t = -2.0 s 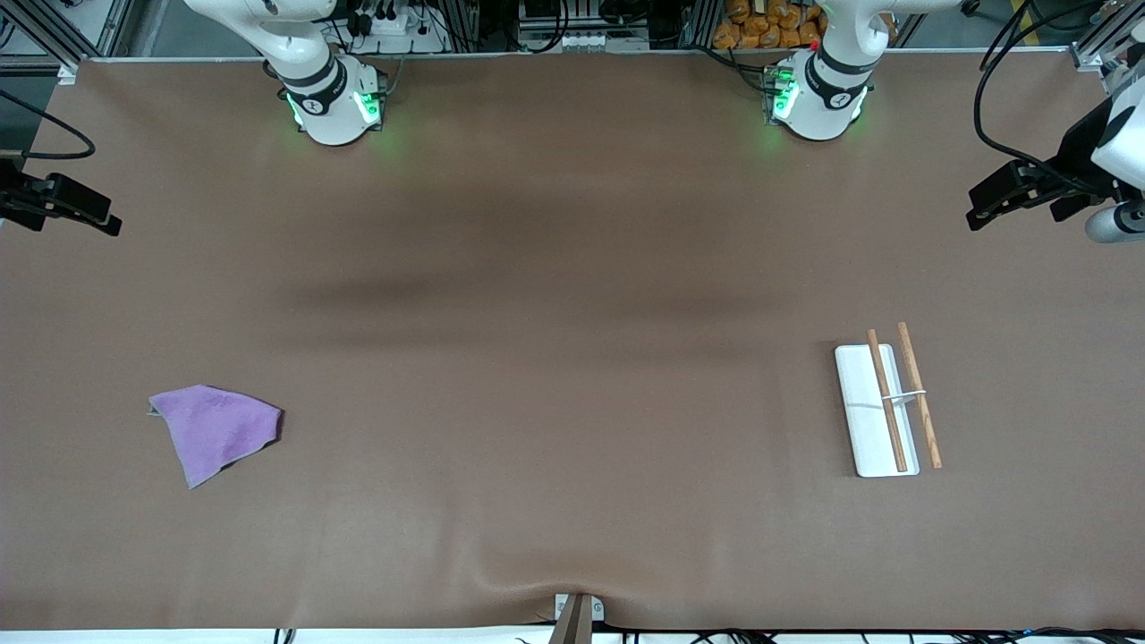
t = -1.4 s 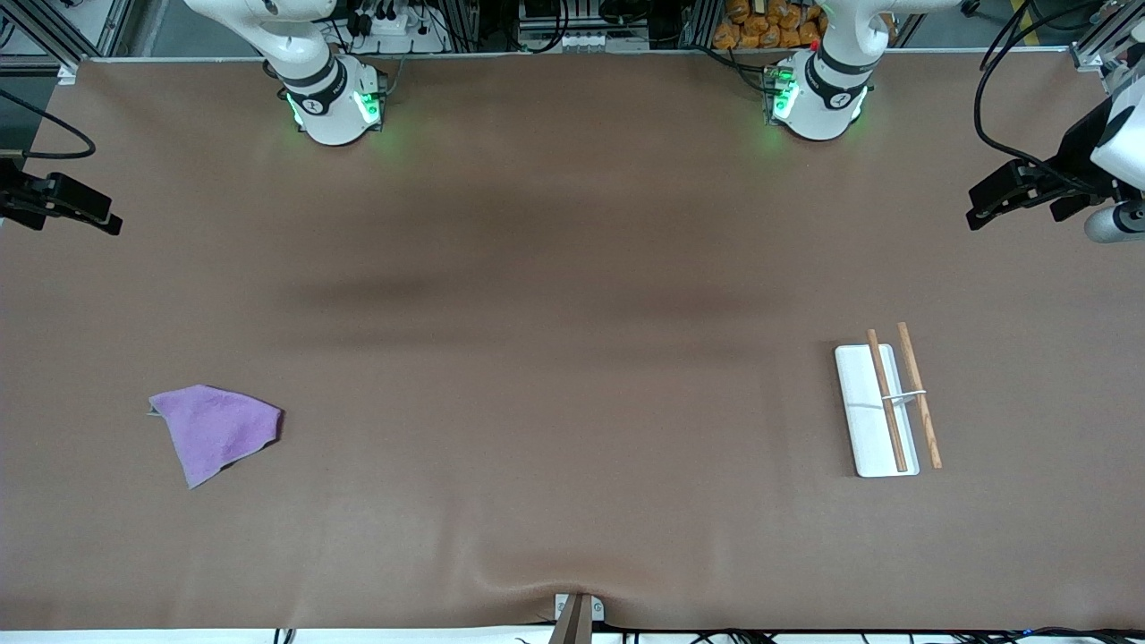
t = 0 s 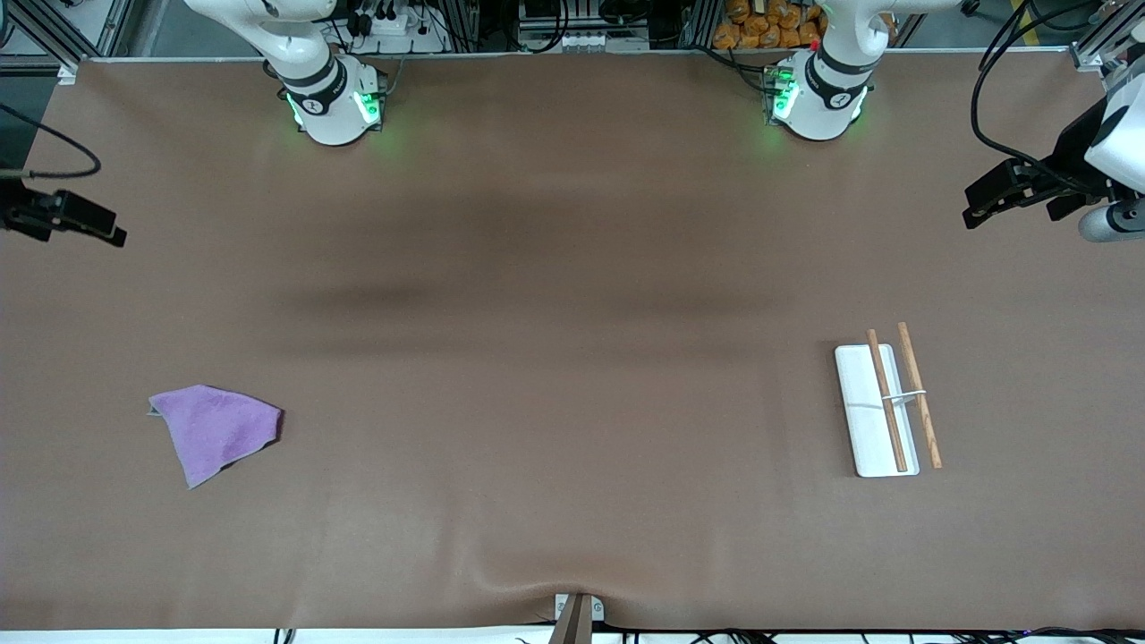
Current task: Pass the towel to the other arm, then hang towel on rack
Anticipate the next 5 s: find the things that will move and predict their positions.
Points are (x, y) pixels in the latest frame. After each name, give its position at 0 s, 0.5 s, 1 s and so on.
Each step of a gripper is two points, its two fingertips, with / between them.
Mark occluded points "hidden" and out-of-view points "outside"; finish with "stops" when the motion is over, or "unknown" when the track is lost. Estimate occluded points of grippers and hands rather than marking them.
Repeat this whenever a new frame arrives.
robot's right gripper: (52, 235)/(121, 240) (50, 293)/(115, 294) (21, 353)/(86, 345) (54, 399)/(111, 390) (108, 400)/(155, 393) (136, 393)/(178, 391) (142, 389)/(183, 388) (153, 391)/(182, 390) (168, 392)/(170, 392) (165, 398)/(166, 398) (126, 420)/(126, 419)

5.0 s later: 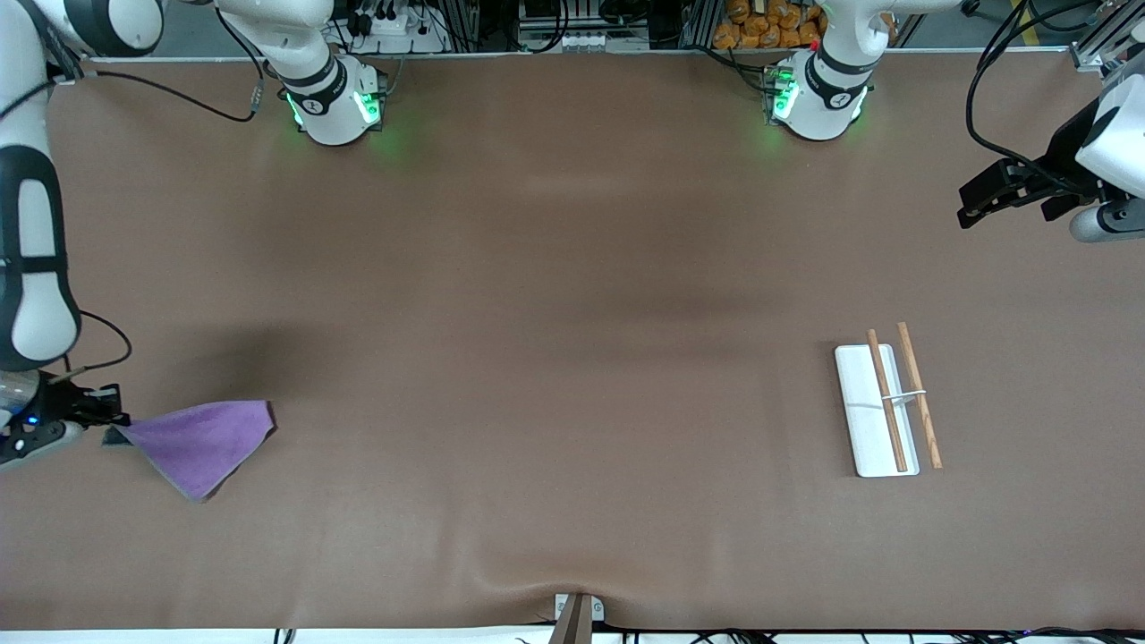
purple towel: (199, 444) (243, 444) (348, 419) (498, 377) (591, 328) (634, 300) (640, 294) (631, 301) (635, 297) stops
robot's left gripper: (964, 222)/(1041, 214) (963, 222)/(1040, 214) (963, 222)/(1039, 214) (962, 222)/(1038, 214) (939, 236)/(1014, 231) (859, 292)/(927, 289) (759, 318)/(815, 296) (725, 342)/(772, 311) (689, 352)/(728, 318) (660, 343)/(692, 307) (653, 322)/(679, 290)
robot's right gripper: (122, 421)/(123, 421) (165, 426)/(166, 425) (304, 411)/(304, 410) (458, 354)/(458, 353) (566, 291)/(566, 290) (618, 261)/(618, 260) (617, 264)/(617, 263) (619, 261)/(619, 260) (621, 259)/(621, 258) stops

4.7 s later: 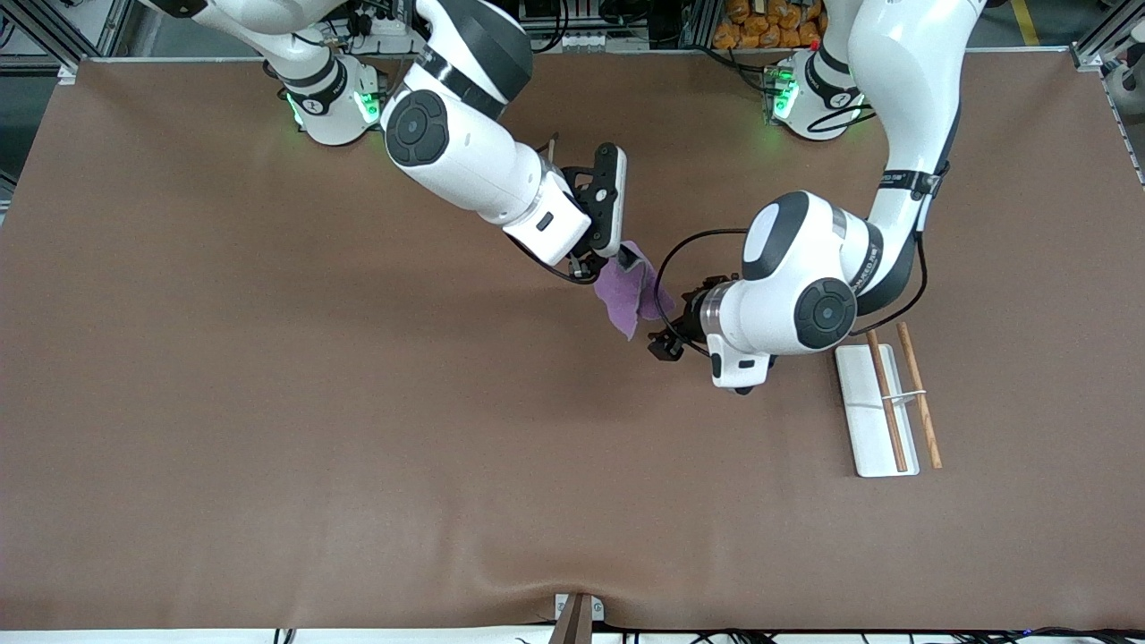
purple towel: (633, 290) (630, 289) (640, 290) (712, 322) (775, 345) (821, 358) (856, 375) (887, 379) (908, 377) stops
robot's left gripper: (653, 337)/(684, 300) (655, 312)/(672, 291) (665, 304)/(666, 303) (715, 309)/(717, 308) (811, 324)/(812, 323) (869, 342)/(870, 341) (891, 368)/(892, 367) (948, 376)/(949, 375) (974, 376)/(975, 376) (983, 378)/(984, 378) (983, 383)/(985, 382)
robot's right gripper: (619, 251)/(619, 250) (619, 251)/(619, 250) (619, 251)/(619, 250) (615, 262)/(617, 245) (569, 317)/(581, 257) (426, 394)/(453, 335) (269, 405)/(314, 350) (119, 355)/(182, 311) (94, 276)/(164, 262) (60, 219)/(130, 222) (45, 216)/(115, 223)

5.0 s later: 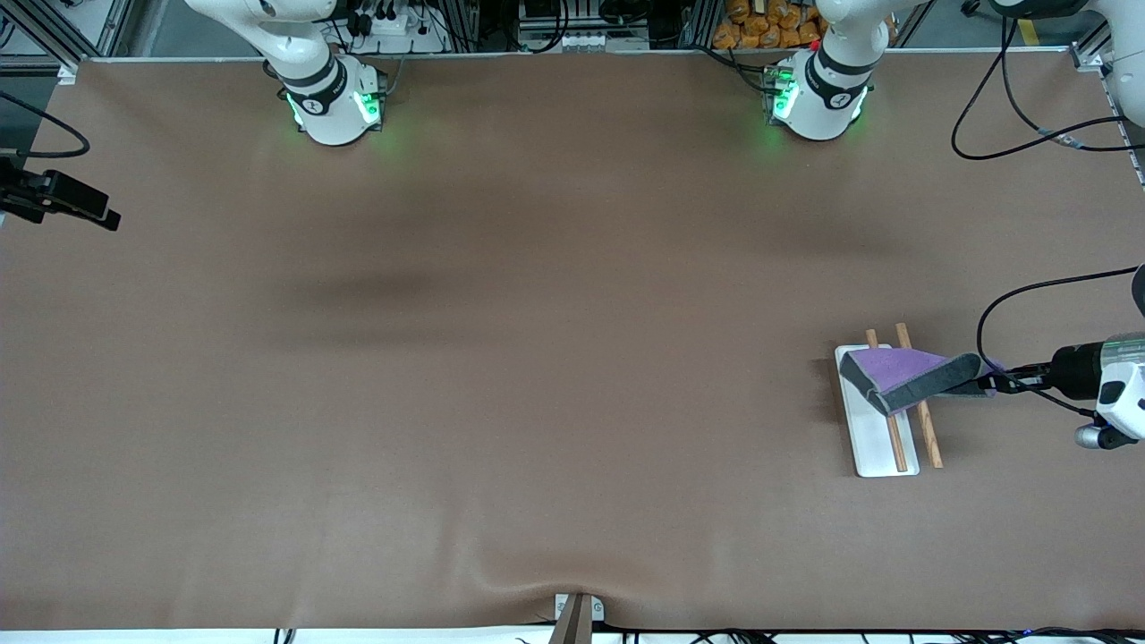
robot's left gripper: (982, 383)/(984, 383) (973, 389)/(999, 383) (991, 394)/(1032, 388) (994, 365)/(1044, 357) (972, 319)/(1031, 310) (975, 307)/(1039, 298) (976, 277)/(1042, 271) (966, 262)/(1038, 257) (961, 212)/(1040, 206) (966, 200)/(1045, 194) (978, 189)/(1057, 182)

